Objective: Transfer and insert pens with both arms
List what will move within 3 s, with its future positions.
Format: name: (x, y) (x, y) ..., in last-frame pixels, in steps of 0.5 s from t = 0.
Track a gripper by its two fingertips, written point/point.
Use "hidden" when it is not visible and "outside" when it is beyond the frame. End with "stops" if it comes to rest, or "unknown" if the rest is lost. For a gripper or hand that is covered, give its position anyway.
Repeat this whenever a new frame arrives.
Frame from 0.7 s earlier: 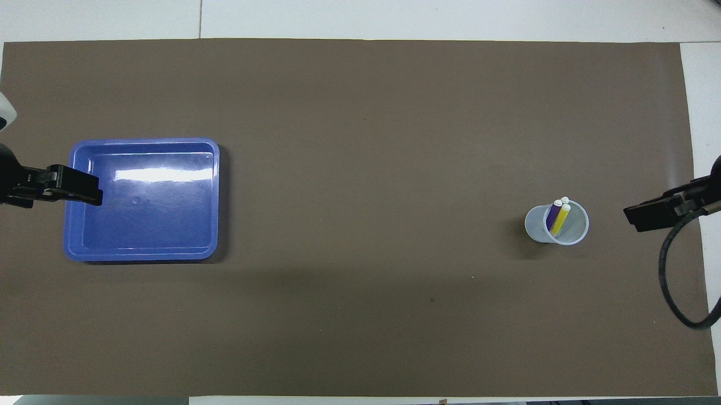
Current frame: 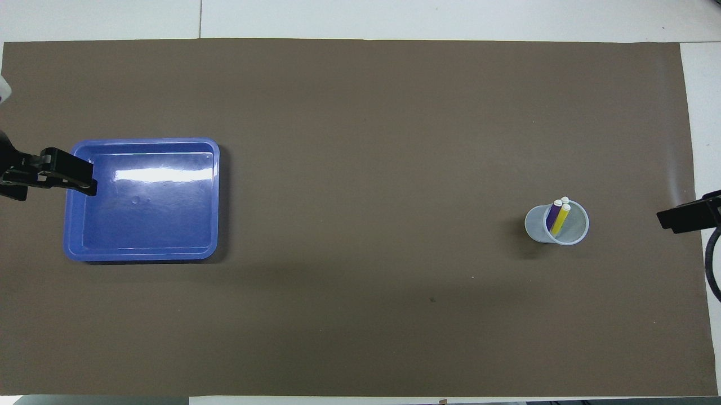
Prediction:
robot's left gripper: (90, 188)/(24, 193) (72, 187)/(6, 195) (93, 193)/(28, 198) stops
robot's right gripper: outside/(666, 219) outside/(661, 213) outside/(655, 200) outside/(670, 204) stops

